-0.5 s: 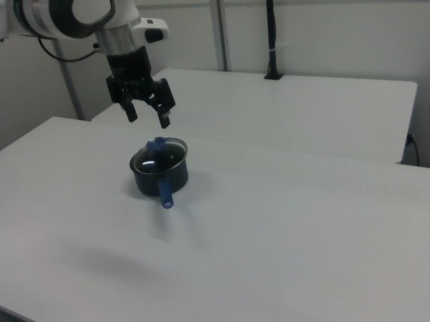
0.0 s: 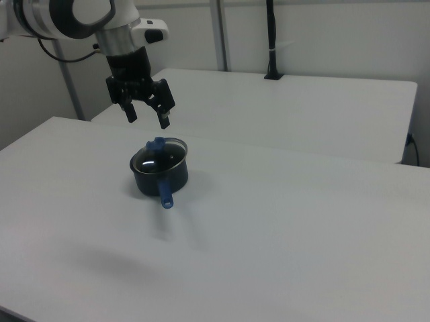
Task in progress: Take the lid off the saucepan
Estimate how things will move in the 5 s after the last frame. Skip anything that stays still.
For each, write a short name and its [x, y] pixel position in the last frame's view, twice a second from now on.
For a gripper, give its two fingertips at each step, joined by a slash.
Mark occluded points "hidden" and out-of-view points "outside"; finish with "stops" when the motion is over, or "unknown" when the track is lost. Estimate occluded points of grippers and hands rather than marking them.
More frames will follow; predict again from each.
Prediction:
glass lid with blue knob: [159, 156] [159, 156] [159, 156] [159, 156] [159, 156] [159, 156] [160, 154] [162, 149] [165, 145] [172, 149] [184, 184]
gripper: [165, 126]/[135, 121] [165, 126]/[135, 121] [177, 129]/[144, 127] [173, 126]/[152, 117] [168, 139]/[151, 126] [168, 153]/[155, 139] [163, 154]/[149, 140] [162, 153]/[153, 144] [166, 144]/[157, 135] [174, 140]/[162, 134] [193, 158]/[173, 156]

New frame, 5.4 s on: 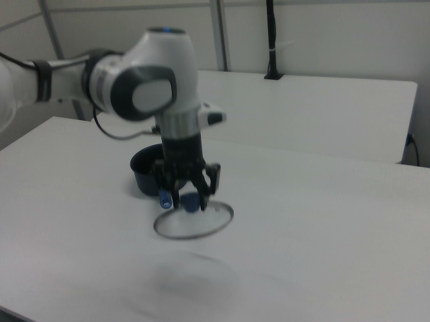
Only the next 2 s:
glass lid with blue knob: [193, 219] [179, 230] [165, 242] [152, 253] [152, 253]
gripper: [203, 203]/[179, 201] [201, 263]/[179, 261] [185, 255]/[164, 252] [160, 252]/[140, 248] [162, 198]/[133, 192]

